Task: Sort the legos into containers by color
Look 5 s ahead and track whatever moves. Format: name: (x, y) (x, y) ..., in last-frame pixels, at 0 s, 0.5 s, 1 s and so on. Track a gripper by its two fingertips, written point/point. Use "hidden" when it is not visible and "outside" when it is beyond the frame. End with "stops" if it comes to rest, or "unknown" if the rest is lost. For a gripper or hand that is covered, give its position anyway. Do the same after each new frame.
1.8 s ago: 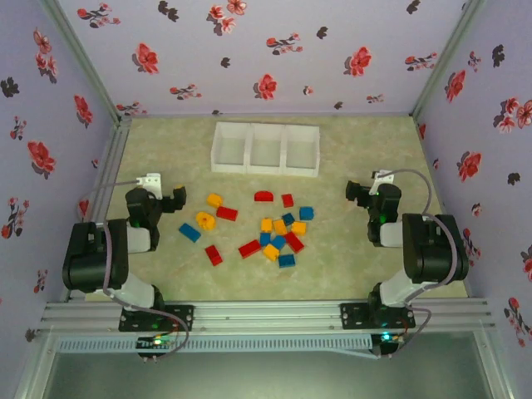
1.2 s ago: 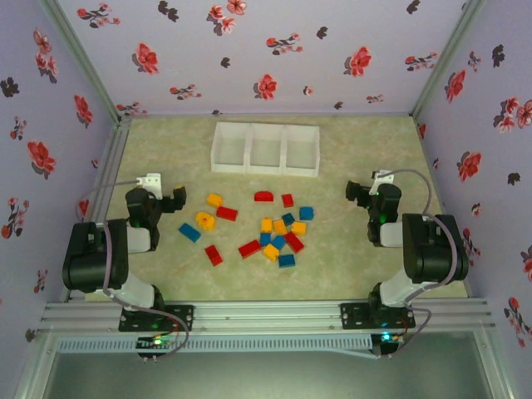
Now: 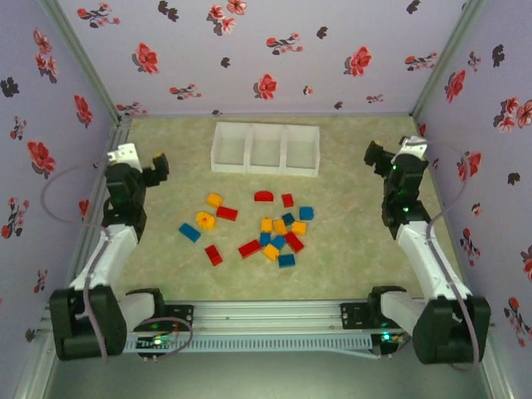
blue square brick: (306, 214) (306, 214) (306, 214) (306, 214) (306, 214) hidden hidden (300, 157) (301, 158) (303, 160) (305, 162)
robot's left gripper: (126, 161)/(158, 155) (143, 167)/(175, 157) (155, 185)/(187, 177) (157, 189)/(189, 182) (158, 189)/(191, 182) (159, 190)/(192, 184) (160, 191)/(192, 183) (162, 191)/(193, 183) (172, 194)/(204, 188) (180, 219)/(209, 215) (192, 226)/(220, 228)
robot's right gripper: (379, 144)/(410, 155) (332, 158)/(363, 164) (304, 204)/(327, 206) (298, 203)/(318, 205) (297, 209)/(314, 209) (303, 208)/(314, 208) (303, 148)/(315, 148) (297, 130)/(312, 130) (296, 148)/(319, 147) (306, 180)/(329, 180) (306, 180)/(330, 180)

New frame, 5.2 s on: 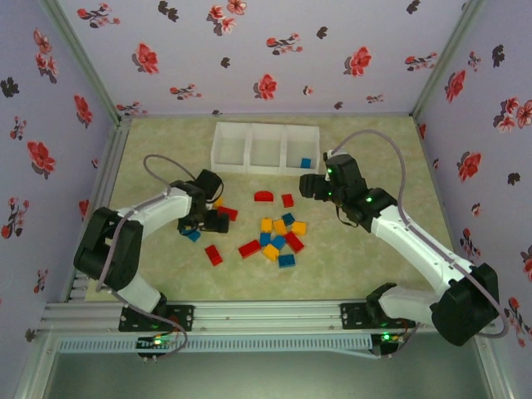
yellow rounded brick: (214, 200) (214, 201) (213, 201) (212, 201) (210, 200) (211, 196) (214, 173) (226, 154) (239, 147) stops
red rectangular brick: (227, 214) (229, 210) (230, 206) stops
robot's left gripper: (193, 226)/(221, 228) (196, 217)/(219, 221) (198, 203)/(224, 207) (199, 197)/(220, 200) (205, 196)/(218, 197) (206, 196)/(217, 197) (207, 161)/(218, 162) (215, 136)/(229, 136) (208, 142)/(229, 142) (205, 173)/(228, 173) (202, 187)/(225, 186)
robot's right gripper: (306, 181)/(331, 181) (310, 179)/(335, 180) (312, 179)/(338, 180) (315, 180)/(341, 181) (316, 180)/(343, 181) (317, 181)/(344, 182) (318, 183)/(345, 184) (316, 191)/(341, 192) (312, 192)/(337, 194) (291, 204)/(314, 203) (288, 218)/(309, 217)

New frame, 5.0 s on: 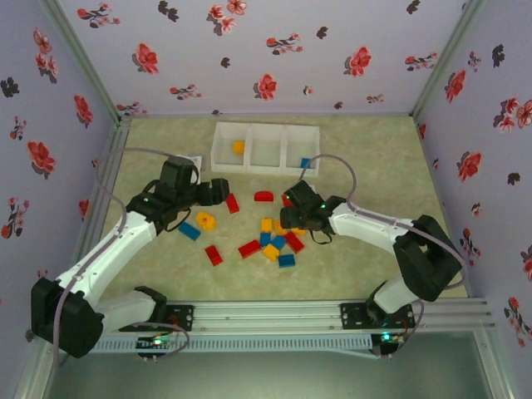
yellow square brick: (298, 228) (298, 228) hidden hidden hidden hidden hidden (225, 160) stops
robot's left gripper: (202, 187)/(225, 186) (203, 188)/(226, 187) (203, 189)/(227, 188) (203, 190)/(226, 189) (202, 189)/(225, 188) (201, 193)/(225, 191) (202, 198)/(226, 196) (201, 203)/(224, 199) (210, 206)/(232, 202) (221, 204)/(240, 200) (224, 203)/(241, 200)
robot's right gripper: (287, 218)/(309, 217) (290, 222)/(310, 222) (291, 225)/(309, 225) (295, 227)/(307, 227) (294, 192)/(306, 191) (256, 137)/(268, 134) (224, 131)/(236, 129) (233, 144)/(252, 141) (271, 169)/(292, 166) (286, 201)/(306, 200) (284, 201)/(303, 201)

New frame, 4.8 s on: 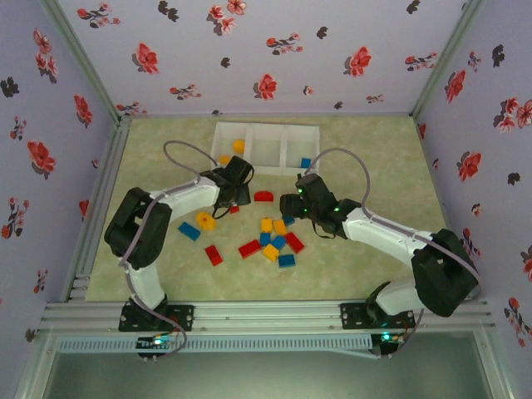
red rectangular brick: (231, 203) (232, 202) (236, 188) hidden (258, 145) (259, 154) stops
robot's left gripper: (225, 199)/(242, 196) (226, 204)/(237, 202) (227, 195)/(236, 195) (245, 150)/(254, 150) (251, 140)/(263, 142) (238, 150)/(255, 151) (214, 191)/(233, 189) (202, 200)/(221, 198) stops
robot's right gripper: (286, 202)/(305, 202) (283, 202)/(302, 202) (285, 203)/(304, 202) (298, 205)/(318, 205) (304, 216)/(324, 216) (300, 217)/(319, 217) (287, 205)/(303, 203) (284, 205)/(298, 203) (283, 202)/(292, 200) (280, 189)/(288, 188) (268, 163)/(276, 162)

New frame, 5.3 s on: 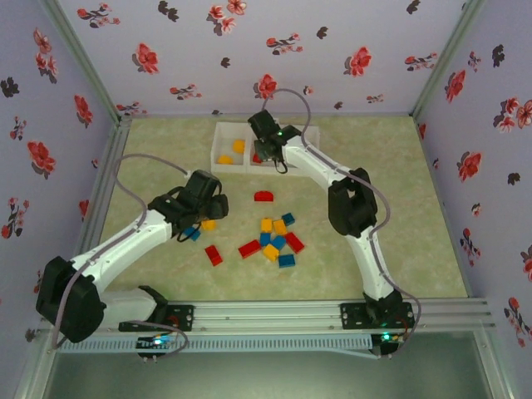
robot's left gripper: (203, 205)/(222, 203) (202, 206)/(221, 204) (207, 211)/(228, 209) (235, 202)/(257, 203) (246, 199)/(270, 201) (251, 197)/(276, 198) (255, 197)/(273, 197) (256, 192)/(273, 193) (252, 166)/(269, 168) (255, 141)/(272, 143) (258, 129)/(274, 131)
robot's right gripper: (267, 152)/(275, 151) (268, 149)/(279, 149) (271, 154)/(283, 154) (287, 175)/(299, 175) (298, 199)/(311, 198) (297, 199)/(316, 198) (298, 201)/(317, 200) (299, 200)/(318, 199) (306, 202)/(325, 202) (314, 205)/(334, 205) (320, 207)/(341, 207)

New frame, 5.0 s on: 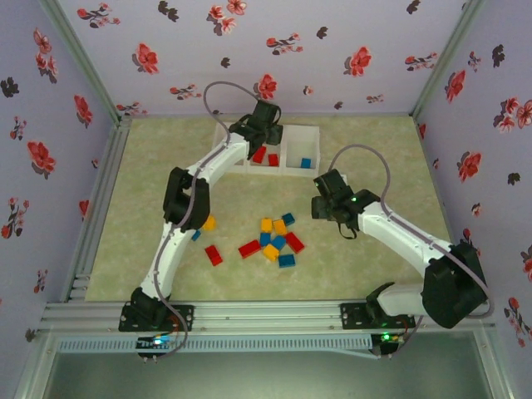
long red brick: (294, 242) (294, 242) (294, 242) (294, 242) (294, 242) hidden hidden hidden hidden hidden (263, 149)
robot's left gripper: (258, 129)/(274, 131) (256, 129)/(277, 133) (253, 123)/(276, 127) (239, 153)/(262, 157) (231, 171)/(255, 173) (232, 173)/(255, 174) (230, 176)/(253, 178) (225, 178)/(249, 180) (217, 186)/(241, 187) stops
robot's right gripper: (320, 207)/(341, 207) (323, 210)/(344, 210) (312, 221)/(332, 219) (294, 240)/(311, 235) (294, 249)/(308, 243) (293, 248)/(306, 242) (292, 240)/(299, 237) (292, 203)/(300, 201) (266, 157)/(274, 156) (261, 135)/(277, 133) (272, 148)/(290, 146)

